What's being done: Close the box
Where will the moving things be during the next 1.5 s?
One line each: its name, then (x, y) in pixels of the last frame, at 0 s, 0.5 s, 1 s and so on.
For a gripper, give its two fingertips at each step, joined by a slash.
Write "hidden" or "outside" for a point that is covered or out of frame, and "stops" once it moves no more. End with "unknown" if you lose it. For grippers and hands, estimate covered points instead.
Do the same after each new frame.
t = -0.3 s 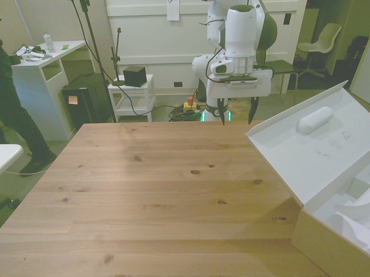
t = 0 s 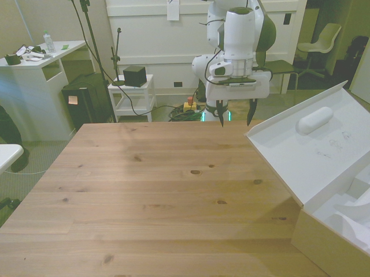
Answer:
cardboard box lid: (316, 144) (319, 143) (333, 171) (347, 200)
gripper: (225, 124)/(248, 123) (278, 115)/(305, 113) (313, 113)/(347, 115) (339, 132)/outside

